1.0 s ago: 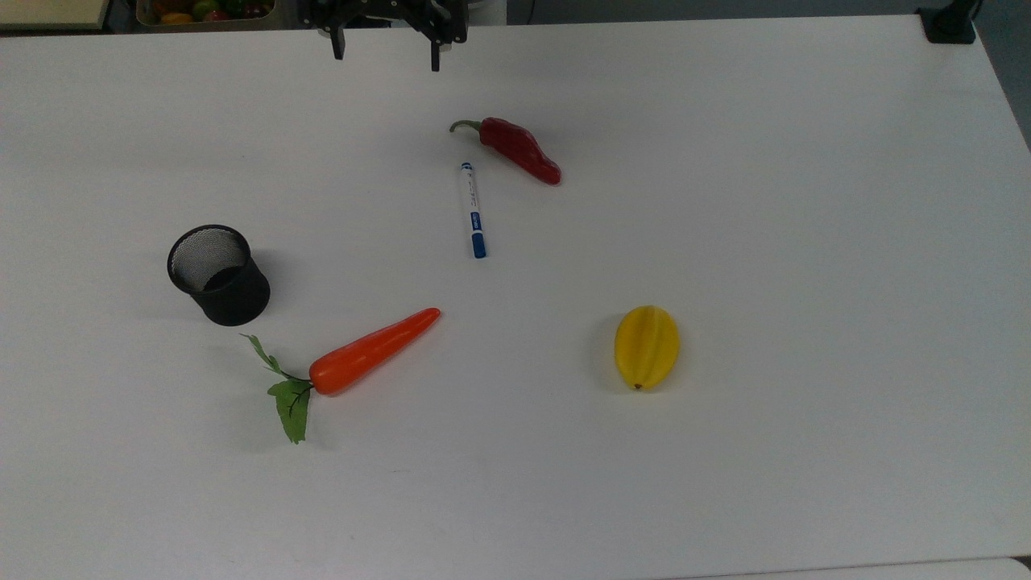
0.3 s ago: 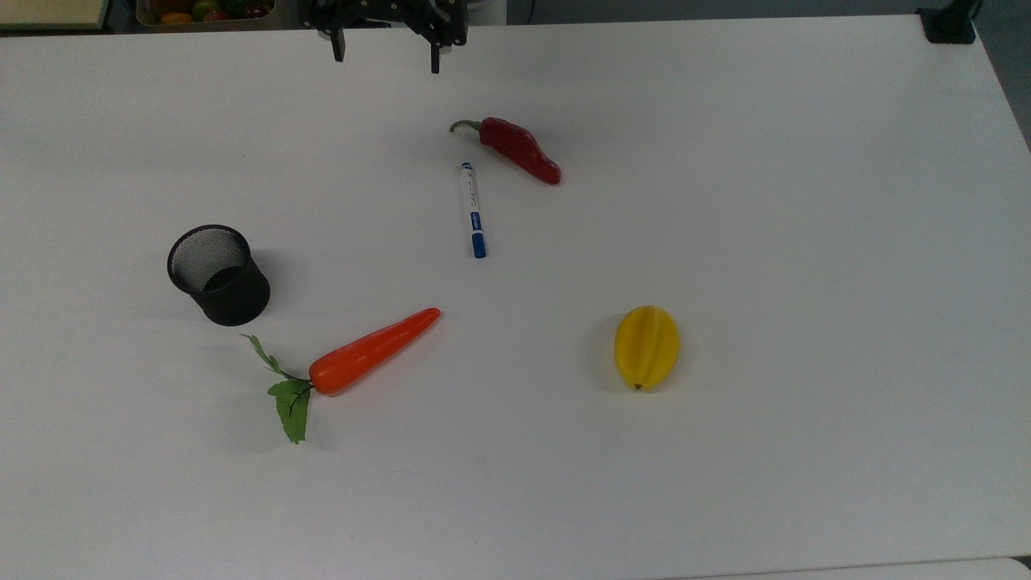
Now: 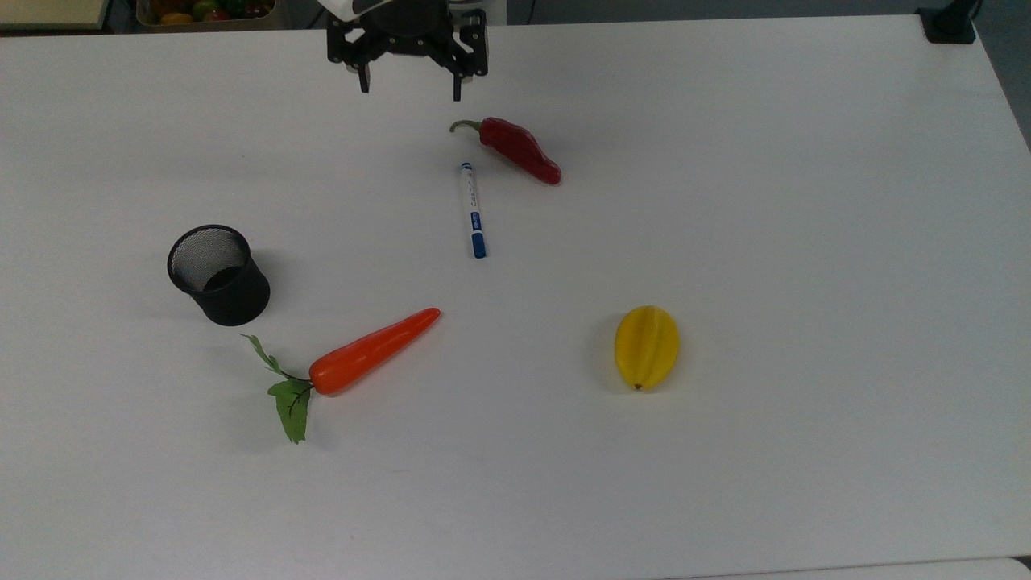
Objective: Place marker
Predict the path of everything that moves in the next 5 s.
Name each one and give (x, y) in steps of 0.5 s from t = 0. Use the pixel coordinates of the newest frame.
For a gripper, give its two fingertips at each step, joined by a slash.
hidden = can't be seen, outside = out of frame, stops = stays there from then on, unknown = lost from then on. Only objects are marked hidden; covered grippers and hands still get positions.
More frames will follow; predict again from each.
blue and white marker: (474, 209) (474, 209) (474, 209) (474, 209) (474, 210) (474, 211) (465, 184) (446, 125) (300, 108) (182, 143) (154, 217)
gripper: (369, 87)/(452, 93) (417, 150)/(490, 151) (436, 201)/(503, 200) (445, 221)/(496, 220) (461, 233)/(483, 232) (466, 233)/(478, 233) (457, 206)/(470, 207) (437, 145)/(451, 146) (291, 134)/(305, 137) (161, 166)/(176, 170) (124, 231)/(138, 237)

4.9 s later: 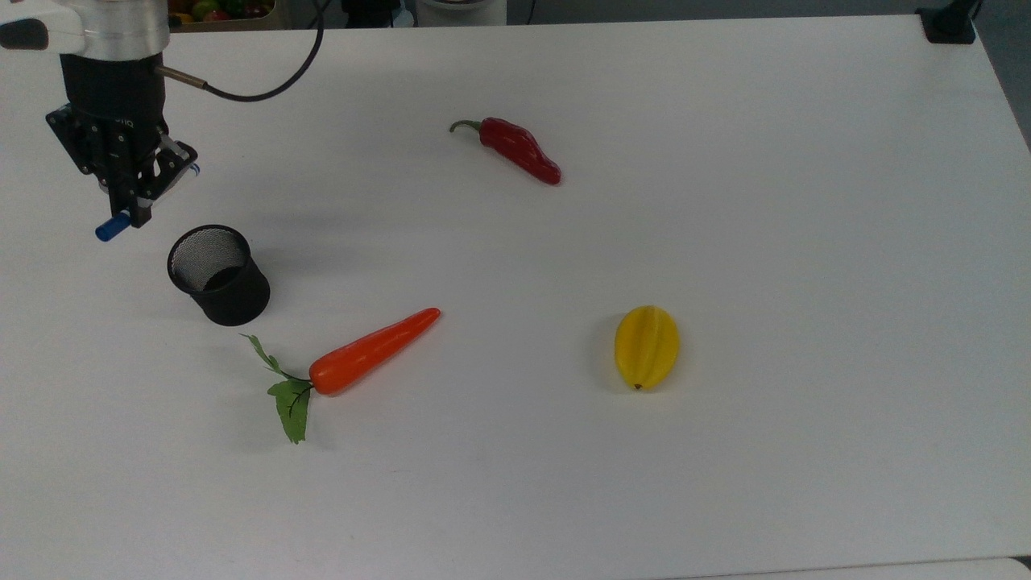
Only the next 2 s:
blue and white marker: (148, 201) (171, 271) (189, 278) (214, 279) (214, 279)
gripper: (127, 217)/(141, 222) (144, 286)/(158, 291) (166, 298)/(183, 304) (151, 282)/(224, 307) (214, 273)/(294, 293)

